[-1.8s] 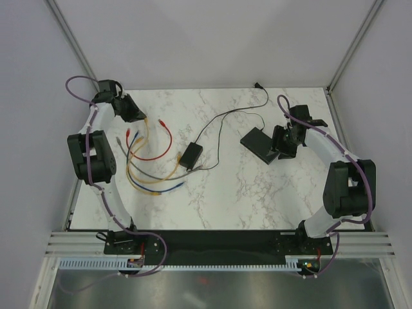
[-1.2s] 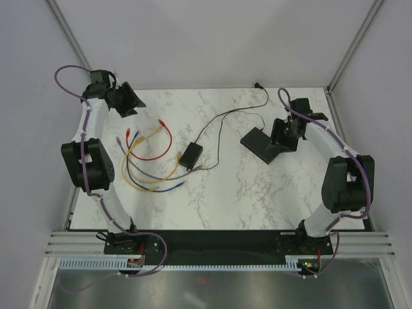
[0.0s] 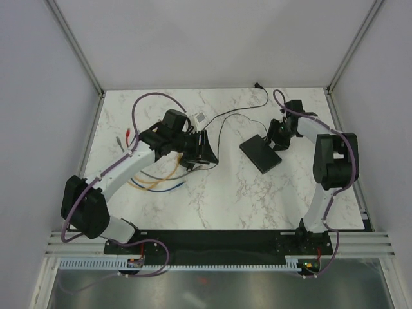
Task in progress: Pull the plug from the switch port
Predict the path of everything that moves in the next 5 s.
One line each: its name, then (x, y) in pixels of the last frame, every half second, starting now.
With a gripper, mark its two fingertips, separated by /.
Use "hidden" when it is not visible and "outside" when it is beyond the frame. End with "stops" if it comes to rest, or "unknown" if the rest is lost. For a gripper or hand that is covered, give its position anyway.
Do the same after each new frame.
black network switch: (261, 154) (254, 171) stops
robot's left gripper: (210, 162)/(217, 161) (217, 159)/(224, 158) (231, 165)/(239, 164) (222, 153)/(232, 153) (236, 158)/(243, 158) (247, 164)/(255, 167) (244, 167)/(253, 169) (246, 171)/(254, 172) (248, 179)/(256, 178) (249, 184)/(256, 181) (248, 186)/(255, 183)
robot's right gripper: (263, 146)/(272, 150) (259, 166)/(268, 171) (261, 142)/(275, 154) (261, 143)/(271, 154) (267, 149)/(273, 157) (266, 153)/(269, 160) (264, 156)/(266, 160) (263, 158)/(264, 158) stops

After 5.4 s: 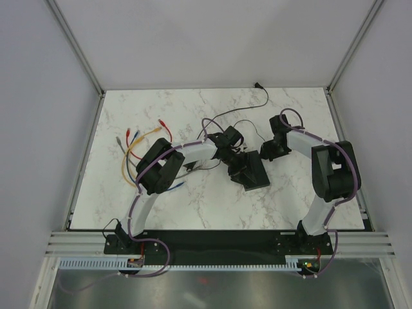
black power adapter with cord and plug: (191, 155) (191, 155) (191, 155) (191, 155) (191, 155) (191, 155) (191, 155) (191, 155) (191, 155) (199, 138) (237, 108)
robot's left gripper: (248, 187)/(255, 183) (248, 187)/(255, 183) (239, 180)/(250, 179) (222, 149)/(235, 151) (200, 148)/(213, 147) (196, 146)/(209, 145) (169, 137)/(185, 135) (162, 145)/(177, 143) stops
robot's right gripper: (262, 156)/(263, 156) (273, 143)/(273, 143) (283, 129)/(283, 130) (313, 111)/(314, 111) (303, 125)/(308, 129) (266, 116)/(284, 124) (198, 136)/(217, 143) (184, 151)/(203, 157) (185, 154)/(198, 157) (190, 144)/(203, 146) (237, 91)/(250, 96)

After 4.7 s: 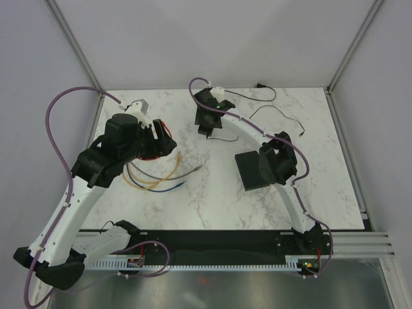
black network switch: (252, 171) (252, 171) (252, 171) (252, 171) (252, 171) (252, 171) (252, 171) (252, 171) (252, 169) (249, 164) (243, 156)
black power adapter with cord and plug: (207, 123) (263, 95) (276, 116) (282, 129) (284, 137) stops
robot's left gripper: (159, 145)/(175, 143) (160, 144)/(177, 141) (162, 144)/(179, 141) (170, 149)/(186, 146) (193, 163)/(205, 161) (209, 158)/(220, 157) (236, 146)/(240, 146) (239, 151)/(244, 152) (238, 154)/(243, 154) (237, 160)/(242, 160) (230, 167)/(235, 167)
robot's right gripper: (202, 121)/(216, 123) (258, 90)/(272, 96) (277, 112)/(291, 116) (277, 130)/(290, 132) (279, 134)/(294, 136) (283, 130)/(298, 133) (276, 186)/(276, 186) (267, 194)/(267, 194) (266, 190)/(266, 190) (267, 179)/(267, 179) (265, 161)/(265, 161)

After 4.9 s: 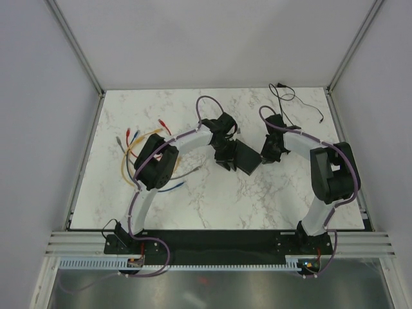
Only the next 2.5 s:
robot's left gripper: (230, 169)/(235, 169) (218, 135)/(223, 133) (224, 144)/(224, 144) (223, 152)/(223, 152) (224, 156)/(224, 156) (215, 145)/(216, 145)
robot's right gripper: (264, 162)/(264, 162) (266, 162)/(266, 162) (263, 162)/(263, 162) (262, 158)/(262, 158) (262, 147)/(262, 147) (269, 146)/(269, 146)

